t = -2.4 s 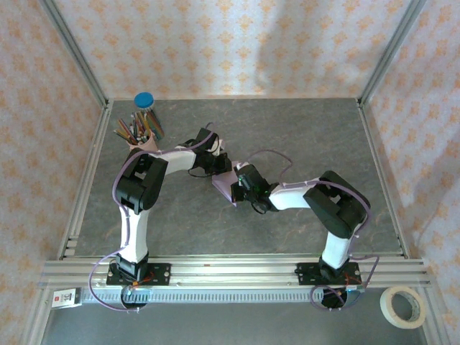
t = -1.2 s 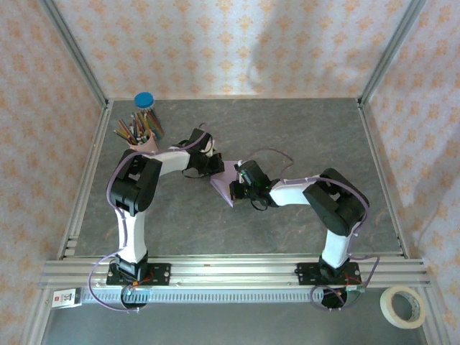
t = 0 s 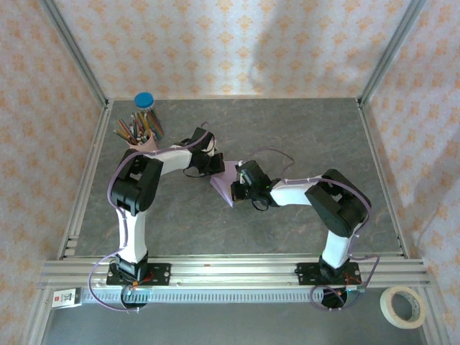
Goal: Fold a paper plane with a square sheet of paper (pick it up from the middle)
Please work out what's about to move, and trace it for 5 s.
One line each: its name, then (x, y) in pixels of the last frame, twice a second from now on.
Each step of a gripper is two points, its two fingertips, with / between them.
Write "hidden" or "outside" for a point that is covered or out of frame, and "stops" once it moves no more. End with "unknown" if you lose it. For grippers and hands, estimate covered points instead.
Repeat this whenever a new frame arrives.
robot's left gripper: (222, 171)/(223, 171) (223, 171)/(223, 171) (223, 171)/(223, 171) (223, 170)/(223, 170) (216, 158)/(218, 157) (221, 176)/(221, 176) (221, 182)/(221, 181) (217, 183)/(217, 182) stops

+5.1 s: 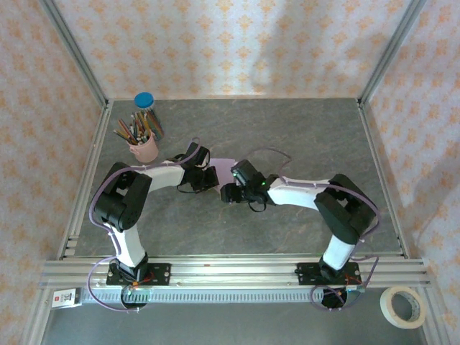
robot's right gripper: (224, 195)/(237, 194) (226, 197)/(235, 196) (228, 196)/(235, 196) (228, 187)/(235, 187) (221, 194)/(222, 194) (221, 192)/(222, 192) (223, 192)/(223, 192) (224, 192)/(225, 192) (226, 192)/(226, 192) (229, 195)/(229, 195) (231, 197)/(232, 196)

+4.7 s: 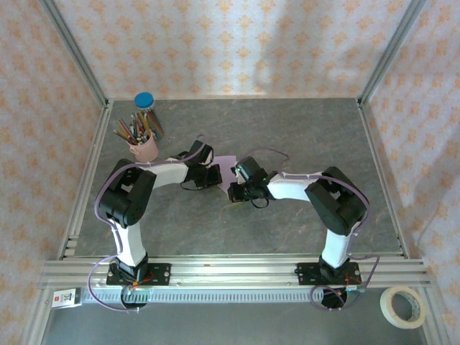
robot's left gripper: (219, 183)/(219, 183) (219, 183)/(219, 183) (219, 182)/(219, 182) (219, 182)/(219, 182) (219, 180)/(221, 179) (225, 182)/(225, 182) (227, 187)/(227, 187) (227, 186)/(227, 186) (223, 184)/(223, 184) (214, 176)/(215, 176) (208, 171)/(209, 170)

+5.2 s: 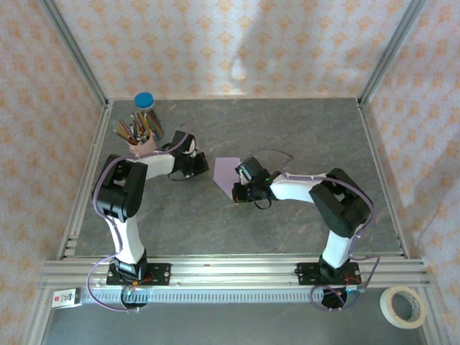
purple sheet of paper: (228, 176) (228, 177) (228, 177) (228, 177) (228, 176) (229, 175) (229, 174) (228, 173) (219, 168) stops
robot's left gripper: (206, 169)/(207, 168) (199, 171)/(207, 166) (210, 177)/(217, 171) (212, 182)/(219, 177) (214, 179)/(221, 174) (220, 183)/(226, 178) (223, 179)/(227, 176) (223, 176)/(223, 176) (214, 167)/(214, 167) (216, 171)/(216, 171) (216, 171)/(216, 171)
robot's right gripper: (234, 196)/(235, 196) (225, 181)/(233, 183) (227, 183)/(235, 185) (229, 182)/(236, 184) (230, 183)/(236, 185) (233, 183)/(237, 184) (235, 184)/(237, 185) (235, 184)/(238, 185) (234, 173)/(244, 171) (226, 183)/(233, 178) (225, 187)/(229, 183)

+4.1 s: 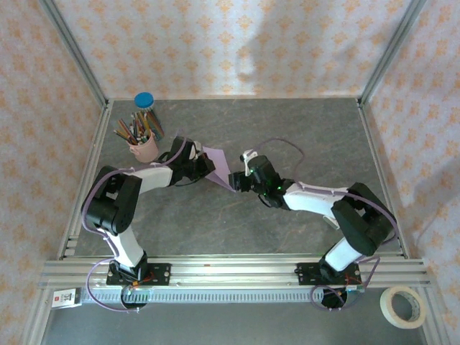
purple sheet of paper: (216, 167) (217, 168) (218, 169) (218, 170) (217, 171) (215, 173) (214, 175) stops
robot's left gripper: (215, 168)/(215, 168) (216, 172)/(216, 172) (216, 171)/(216, 171) (217, 172)/(217, 172) (217, 172)/(217, 172) (206, 168)/(212, 161) (199, 172)/(206, 164) (204, 175)/(209, 168) (209, 178)/(215, 171) stops
robot's right gripper: (231, 176)/(242, 173) (225, 185)/(231, 179) (224, 186)/(228, 182) (224, 185)/(228, 182) (225, 184)/(227, 182) (226, 183)/(226, 183) (222, 186)/(222, 186) stops

